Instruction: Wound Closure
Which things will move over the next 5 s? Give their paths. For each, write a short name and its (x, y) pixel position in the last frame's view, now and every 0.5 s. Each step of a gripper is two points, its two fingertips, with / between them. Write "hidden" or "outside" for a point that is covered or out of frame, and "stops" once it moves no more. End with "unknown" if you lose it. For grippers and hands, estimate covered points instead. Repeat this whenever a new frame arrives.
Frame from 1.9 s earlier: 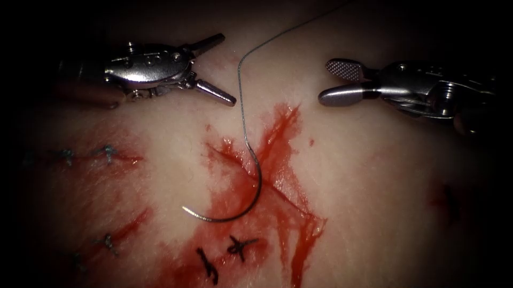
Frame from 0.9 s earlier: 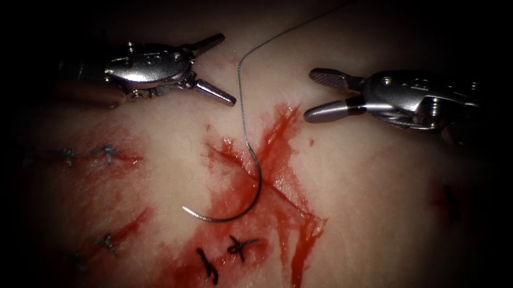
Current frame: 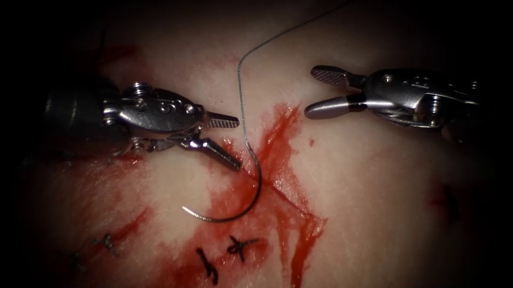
curved suture needle: (237, 200) (237, 200) (245, 204) (248, 206) (248, 206) (248, 210) (246, 227) (238, 189) (247, 142) (262, 120) (268, 117)
blue-grey suture thread: (265, 58) (265, 58) (336, 83) (355, 90) (354, 90) (351, 91) (385, 159) (371, 111) (325, 41) (298, 28) (304, 27)
left gripper: (239, 123)/(240, 167) (229, 174)/(236, 218) (227, 186)/(232, 226) (228, 193)/(235, 213) (233, 214)/(238, 224) (239, 227)/(241, 234) (241, 233)/(242, 240) (234, 197)/(232, 202) (244, 154)/(242, 159) (263, 130)/(261, 135) (269, 131)/(267, 136)
right gripper: (312, 71)/(305, 112) (312, 71)/(305, 110) (312, 71)/(305, 112) (310, 74)/(303, 114) (310, 75)/(303, 115) (309, 76)/(302, 116) (309, 76)/(302, 116) (315, 70)/(308, 109) (315, 70)/(307, 109) (307, 73)/(296, 107) (297, 71)/(277, 100)

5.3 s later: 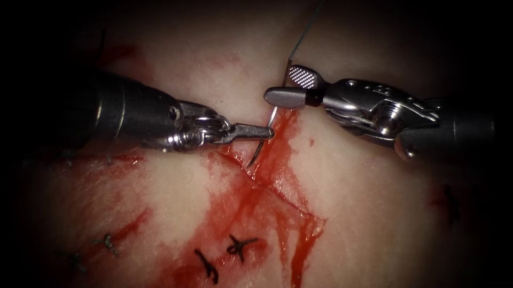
curved suture needle: (272, 116) (283, 105) (294, 95) (300, 89) (290, 98) (279, 108) (280, 108) (274, 112) (265, 120) (255, 129) (246, 133)
blue-grey suture thread: (308, 26) (337, 29) (367, 31) (388, 41) (368, 47) (347, 52) (348, 53) (344, 63) (334, 79) (318, 94) (298, 104)
left gripper: (273, 131)/(271, 137) (250, 114)/(250, 120) (228, 96)/(229, 103) (212, 89)/(213, 97) (225, 104)/(227, 111) (239, 119)/(241, 126) (233, 137)/(235, 144) (233, 161)/(234, 168) (232, 176)/(233, 183) (230, 178)/(229, 185) (229, 179)/(229, 186)
right gripper: (290, 70)/(265, 95) (302, 57)/(282, 77) (313, 44)/(298, 59) (320, 36)/(309, 46) (303, 42)/(292, 53) (287, 48)/(275, 60) (288, 47)/(276, 60) (281, 50)/(270, 63) (269, 60)/(259, 73) (255, 73)/(246, 86) (243, 79)/(235, 91)

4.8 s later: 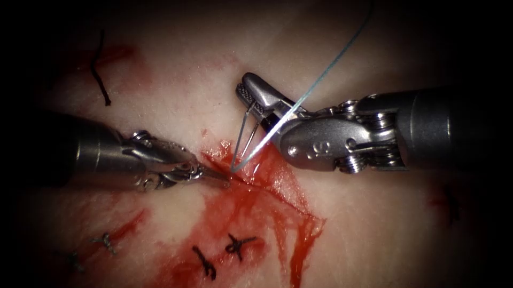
curved suture needle: (248, 130) (241, 137) (237, 142) (228, 152) (232, 148) (236, 143) (238, 139) (240, 134) (242, 130) (248, 125) (252, 124)
blue-grey suture thread: (305, 96) (289, 116) (282, 126) (274, 138) (294, 117) (309, 95) (309, 70) (309, 45) (310, 24) (315, 20) (322, 18)
left gripper: (230, 179)/(229, 186) (228, 179)/(228, 186) (228, 179)/(227, 186) (222, 185)/(220, 193) (220, 193)/(218, 201) (218, 200)/(216, 207) (216, 199)/(215, 206) (214, 198)/(213, 205) (215, 191)/(212, 204) (226, 159)/(215, 201) (241, 146)/(226, 200)
right gripper: (247, 74)/(238, 87) (237, 85)/(230, 97) (232, 92)/(227, 104) (220, 107)/(215, 119) (227, 97)/(220, 109) (233, 89)/(225, 101) (234, 88)/(226, 100) (235, 87)/(227, 99) (236, 87)/(229, 98) (240, 90)/(233, 100) (243, 95)/(236, 105)

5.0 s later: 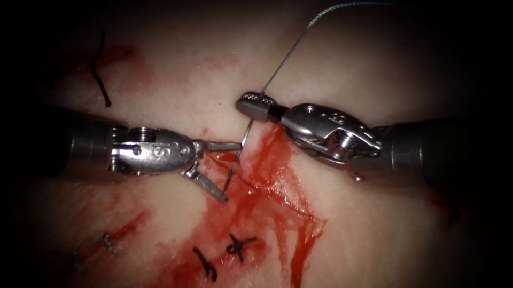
curved suture needle: (252, 124) (244, 130) (252, 138) (249, 134) (245, 135) (240, 140) (226, 138) (211, 136) (203, 127) (196, 123) (178, 92)
blue-grey suture thread: (322, 18) (281, 38) (330, 51) (295, 42) (273, 39) (259, 40) (294, 64) (330, 88) (342, 97) (343, 102) (312, 110)
left gripper: (241, 146)/(226, 200) (244, 166)/(240, 179) (245, 154)/(233, 191) (245, 168)/(239, 187) (241, 174)/(238, 186) (236, 175)/(232, 188) (213, 132)/(212, 144) (191, 89)/(191, 101) (174, 65)/(176, 78) (164, 57)/(165, 71) (141, 33)/(143, 46)
right gripper: (243, 95)/(236, 105) (240, 90)/(236, 96) (237, 96)/(232, 102) (241, 96)/(236, 102) (248, 93)/(240, 103) (258, 89)/(244, 106) (259, 81)/(240, 106) (260, 74)/(236, 106) (234, 90)/(223, 109) (225, 97)/(221, 107) (213, 137)/(212, 147)

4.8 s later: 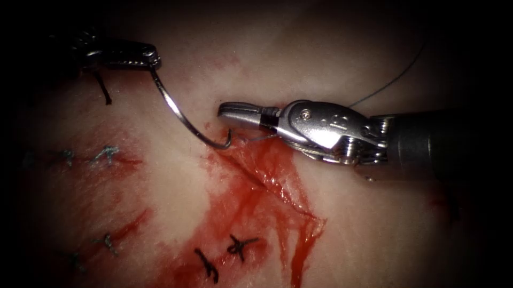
curved suture needle: (188, 117) (163, 56) (162, 60) (161, 63) (159, 158) (161, 156) (165, 134) (170, 114) (172, 96) (174, 89) (176, 88)
blue-grey suture thread: (341, 106) (269, 116) (276, 134) (283, 152) (292, 169) (300, 159) (319, 147) (340, 136) (351, 120) (355, 112) (359, 112)
left gripper: (156, 50)/(159, 64) (118, 8)/(119, 19) (119, 15)/(118, 24) (120, 22)/(117, 29) (103, 102)/(95, 109) (94, 99)/(85, 106) (97, 81)/(88, 88) (102, 67)/(94, 74) (106, 56)/(100, 62) (111, 52)/(104, 58) (113, 51)/(106, 58)
right gripper: (221, 105)/(218, 114) (201, 185)/(203, 195) (263, 228)/(267, 237) (325, 271)/(330, 280) (309, 198)/(308, 226) (256, 191)/(246, 210) (287, 197)/(278, 209) (340, 200)/(334, 208) (416, 193)/(412, 200) (471, 183)/(467, 191) outside

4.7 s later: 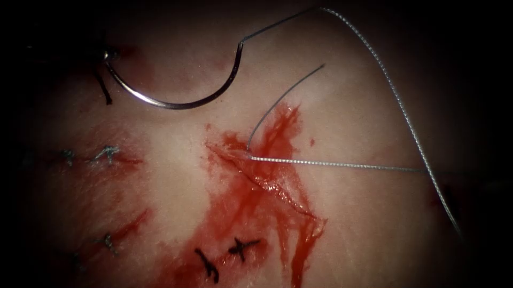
curved suture needle: (176, 88) (176, 88) (176, 88) (237, 114) (254, 104) (252, 103) (235, 89) (236, 96) (248, 100) (261, 104) (269, 107)
blue-grey suture thread: (357, 112) (361, 112) (366, 112) (346, 144) (352, 148) (338, 154) (345, 152) (354, 150) stops
left gripper: (112, 51)/(106, 58) (113, 51)/(107, 58) (114, 51)/(107, 58) (180, 101)/(175, 114) (202, 107)/(200, 122) (204, 109)/(202, 123) (188, 97)/(187, 112) (193, 104)/(193, 119) (207, 114)/(206, 127) (220, 123)/(220, 136) (229, 129)/(229, 142)
right gripper: (483, 181)/(479, 188) outside outside outside (446, 111)/(437, 123) (355, 122)/(345, 139) (391, 94)/(375, 109) (423, 28)/(403, 36) (376, 50)/(358, 58) (329, 71)/(313, 80) (296, 81)/(282, 88)

